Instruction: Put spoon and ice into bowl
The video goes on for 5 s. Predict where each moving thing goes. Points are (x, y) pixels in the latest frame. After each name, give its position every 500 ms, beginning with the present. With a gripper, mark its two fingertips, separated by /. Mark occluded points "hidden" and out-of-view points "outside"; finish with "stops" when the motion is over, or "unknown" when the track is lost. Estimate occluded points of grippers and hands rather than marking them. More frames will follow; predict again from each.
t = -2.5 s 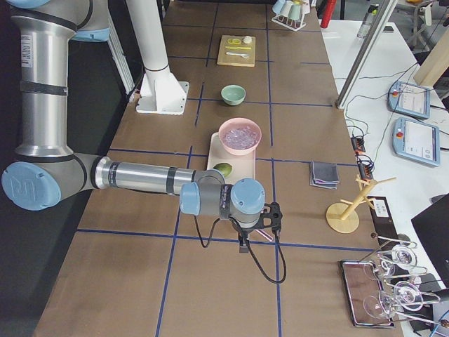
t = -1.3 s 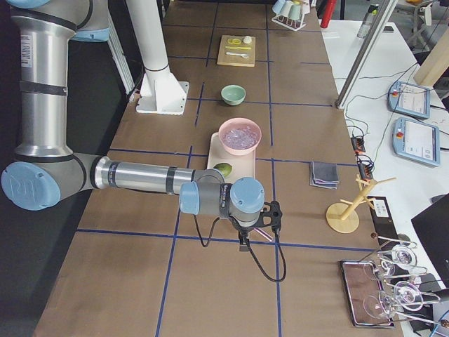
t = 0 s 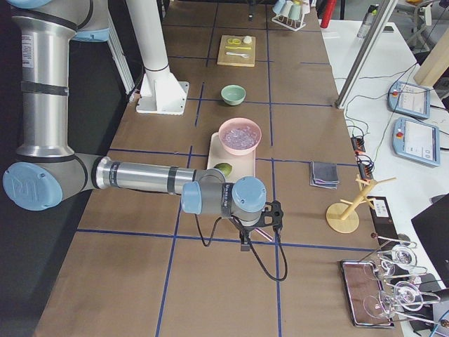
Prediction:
white plastic spoon: (238, 55) (238, 55) (238, 55) (238, 55) (238, 55) (238, 55) (238, 54) (237, 51) (234, 56) (228, 70) (225, 82)
robot's left gripper: (250, 17)/(249, 22) (246, 32)/(246, 38) (241, 43)/(240, 50) (238, 50)/(237, 56) (238, 51)/(237, 57) (238, 53)/(237, 58) (237, 54)/(237, 57) (236, 52)/(236, 54) (237, 50)/(237, 51) (229, 66)/(229, 67) (224, 86)/(224, 87)
robot's right gripper: (244, 218)/(244, 243) (245, 221)/(246, 246) (248, 218)/(247, 244) (249, 217)/(248, 243) (249, 217)/(248, 242) (249, 217)/(248, 242) (249, 217)/(248, 242) (249, 214)/(248, 239) (252, 205)/(253, 230) (254, 199)/(255, 224) (262, 169)/(261, 191)

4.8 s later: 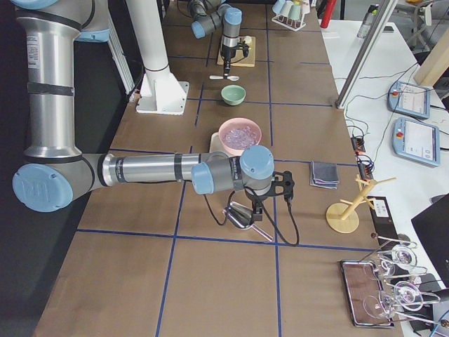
white plastic spoon: (224, 78) (225, 87) (227, 92) (227, 93) hidden hidden hidden hidden hidden hidden hidden
clear ice cube: (235, 138) hidden hidden (235, 138) (235, 138) (235, 138) (235, 138) (235, 138) (235, 134) (236, 127) (236, 108)
robot's left gripper: (225, 78)/(225, 80) (225, 89)/(225, 90) (225, 88)/(225, 91) (231, 79)/(232, 87) (239, 60)/(239, 68) (244, 41)/(242, 50) (245, 39)/(243, 47) (244, 37)/(242, 45) (244, 37)/(242, 45) (244, 36)/(242, 44) (243, 31)/(239, 39)
robot's right gripper: (257, 189)/(258, 214) (261, 150)/(260, 171) (259, 134)/(258, 155) (258, 124)/(257, 143) (252, 115)/(251, 131) (242, 117)/(241, 132) (238, 124)/(237, 138) (236, 127)/(235, 139) (236, 131)/(235, 136) (236, 126)/(236, 130) (237, 104)/(237, 108)

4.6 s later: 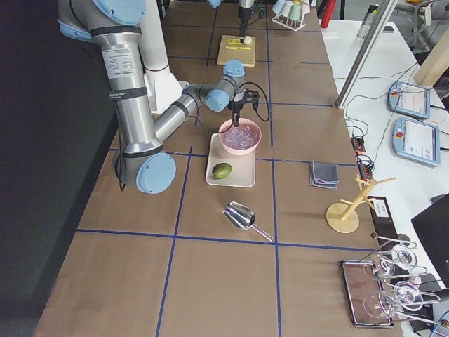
clear ice cube: (236, 126) (236, 102) (235, 90) (235, 90) (235, 94) (234, 98) stops
robot's left gripper: (243, 36)/(241, 44) (244, 28)/(239, 36) (246, 18)/(242, 26) (243, 13)/(239, 22) (244, 9)/(238, 18) outside/(243, 7) outside/(248, 2) stops
robot's right gripper: (236, 122)/(236, 126) (237, 98)/(236, 102) (236, 85)/(236, 89) (236, 85)/(236, 88) (238, 77)/(238, 89) (248, 85)/(250, 98) (264, 118)/(270, 134) (268, 164)/(275, 183) (262, 203)/(269, 227) (260, 214)/(266, 239) (256, 225)/(260, 251)

